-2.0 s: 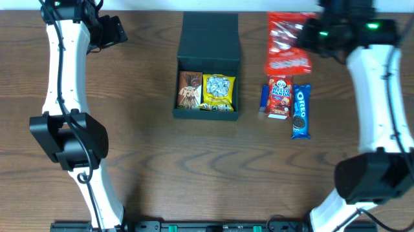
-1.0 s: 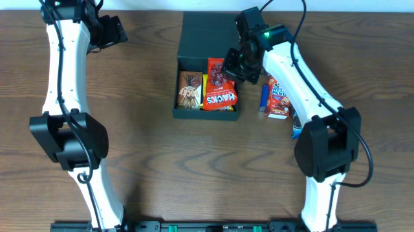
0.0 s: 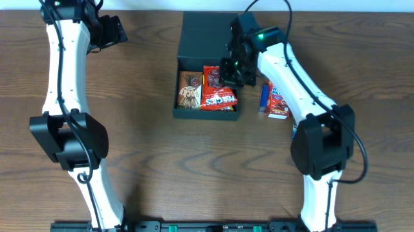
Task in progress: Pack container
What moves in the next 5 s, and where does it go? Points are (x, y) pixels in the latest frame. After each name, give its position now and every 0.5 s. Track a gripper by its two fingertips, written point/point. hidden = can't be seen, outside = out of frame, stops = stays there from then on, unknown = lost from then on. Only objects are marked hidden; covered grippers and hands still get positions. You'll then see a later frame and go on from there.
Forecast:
robot's right gripper: (224, 87)/(224, 87) (227, 105)/(227, 105) (219, 76)/(219, 76) (221, 86)/(221, 86) (288, 60)/(288, 60) (316, 73)/(343, 79) (303, 99)/(326, 104) (301, 100)/(322, 106) (300, 100)/(319, 106) (278, 84)/(299, 88) (268, 90)/(290, 94)

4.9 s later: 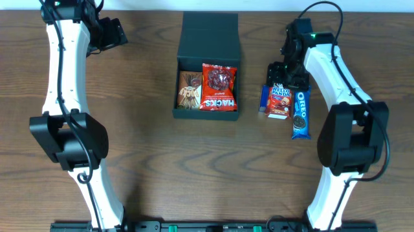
red Hello Panda box: (279, 96) (279, 96) (279, 96) (279, 95) (279, 95) (279, 77) (269, 53) (221, 61) (193, 70) (191, 78) (190, 83)
robot's left gripper: (91, 51)/(120, 41) (91, 51)/(120, 40) (91, 51)/(120, 40) (91, 51)/(120, 40) (91, 51)/(120, 40) (91, 51)/(120, 40) (91, 51)/(120, 40) (89, 55)/(119, 45) (71, 60)/(100, 47) stops
robot's right gripper: (268, 87)/(290, 91) (269, 92)/(290, 96) (269, 97)/(290, 100) (268, 96)/(291, 100) (269, 100)/(288, 103) (268, 92)/(286, 96) (253, 55)/(270, 58) (191, 65)/(206, 66) (184, 76)/(199, 78) (181, 80)/(202, 83) (190, 70)/(190, 71)

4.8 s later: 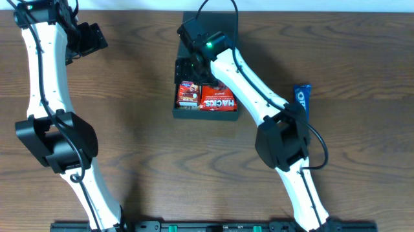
blue Oreo pack: (301, 111) (301, 111) (301, 111) (301, 111) (301, 111) (301, 111) (301, 111) (301, 111) (302, 95) (282, 73) (246, 59)
robot's left gripper: (73, 59)/(102, 46) (73, 59)/(102, 46) (73, 59)/(102, 46) (86, 55)/(115, 44) (113, 44)/(143, 37) (115, 43)/(145, 36) (115, 43)/(145, 36) (115, 43)/(145, 36) (115, 43)/(145, 36) (115, 43)/(145, 36) (111, 44)/(142, 38)
robot's right gripper: (178, 80)/(201, 83) (189, 71)/(189, 71) (192, 84)/(192, 84) (231, 55)/(231, 55) (297, 76)/(325, 82) (294, 99)/(315, 102) (291, 110)/(311, 113) (295, 115)/(306, 116) (295, 111)/(306, 112) (284, 62)/(295, 64) (220, 59)/(231, 59)

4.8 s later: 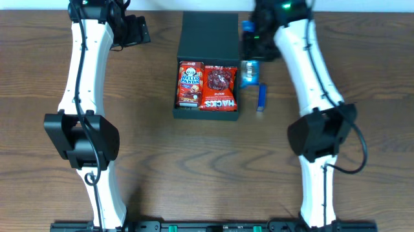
blue Oreo pack: (250, 54) (241, 66) (233, 77) (231, 82) stops
robot's right gripper: (241, 57)/(252, 58) (216, 66)/(226, 67) (221, 84)/(231, 85) (222, 85)/(239, 87) (229, 73)/(239, 75) (225, 55)/(225, 55) (232, 60)/(232, 60) (248, 56)/(248, 56) (269, 77)/(284, 80) (257, 95)/(272, 97) (259, 101)/(267, 102)

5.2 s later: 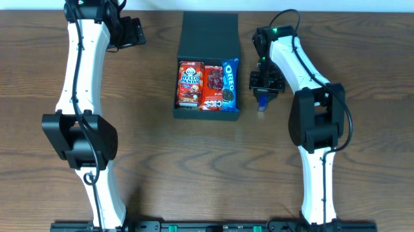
small blue gum pack: (263, 98) (248, 79) (233, 61) (218, 43) (212, 72) (205, 83) stops
robot's right gripper: (260, 101)/(266, 102) (261, 101)/(265, 102) (257, 66)/(261, 67) (215, 48)/(218, 50) (211, 75)/(213, 77) (208, 76)/(221, 83) (212, 76)/(217, 77) (197, 83)/(198, 83) stops

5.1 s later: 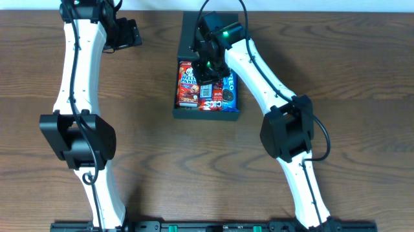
red Hello Panda box: (190, 84) (190, 84) (190, 84) (191, 84) (192, 92) (191, 93) (190, 93) (189, 93) (190, 92) (192, 90) (195, 85)
small blue gum pack: (206, 86) (206, 86) (206, 87) (208, 87) (209, 95) (209, 95) (208, 94) (207, 93) (208, 93) (209, 92) (212, 89)
dark green box with hinged lid: (208, 66) (208, 66) (208, 66) (210, 67) (210, 73) (208, 73) (206, 73) (205, 69) (205, 63) (209, 66) (214, 77)
robot's left gripper: (103, 48)/(134, 41) (110, 43)/(137, 36) (154, 49)/(155, 48) (181, 54)/(182, 54) (180, 66)/(181, 66) (175, 59)/(175, 59) (169, 54)/(169, 54) (174, 52)/(175, 52) (177, 42)/(177, 42) (172, 26)/(172, 26) (177, 45)/(178, 45)
robot's right gripper: (199, 84)/(199, 84) (211, 60)/(211, 60) (257, 52)/(257, 52) (243, 58)/(243, 58) (235, 67)/(235, 67) (234, 61)/(234, 61) (232, 55)/(232, 55) (230, 53)/(230, 53) (229, 52)/(229, 52) (237, 38)/(237, 38) (249, 44)/(249, 44)

